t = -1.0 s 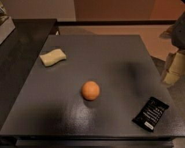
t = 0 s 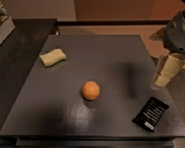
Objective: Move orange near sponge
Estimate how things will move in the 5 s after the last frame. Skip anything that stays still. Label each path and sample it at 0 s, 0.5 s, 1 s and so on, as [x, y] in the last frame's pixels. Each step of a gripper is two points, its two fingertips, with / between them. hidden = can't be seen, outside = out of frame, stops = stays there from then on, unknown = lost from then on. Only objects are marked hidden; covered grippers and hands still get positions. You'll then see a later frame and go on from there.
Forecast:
orange: [91, 91] [91, 91] [91, 91] [91, 91] [91, 91] [91, 91] [91, 91] [89, 85] [86, 76] [80, 67] [76, 62]
robot gripper: [155, 87]/[150, 38] [137, 95]/[131, 45] [121, 103]/[115, 53] [109, 108]/[103, 61] [97, 113]/[92, 68] [94, 111]/[89, 72] [88, 102]/[85, 82] [85, 96]/[83, 77] [82, 87]/[81, 69] [75, 77]/[76, 60] [71, 71]/[73, 55]

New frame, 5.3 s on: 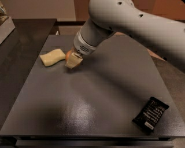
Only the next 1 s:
orange: [73, 58] [70, 57] [68, 59]
robot gripper: [68, 66]/[70, 52] [65, 66]/[68, 51] [63, 66]/[65, 53]

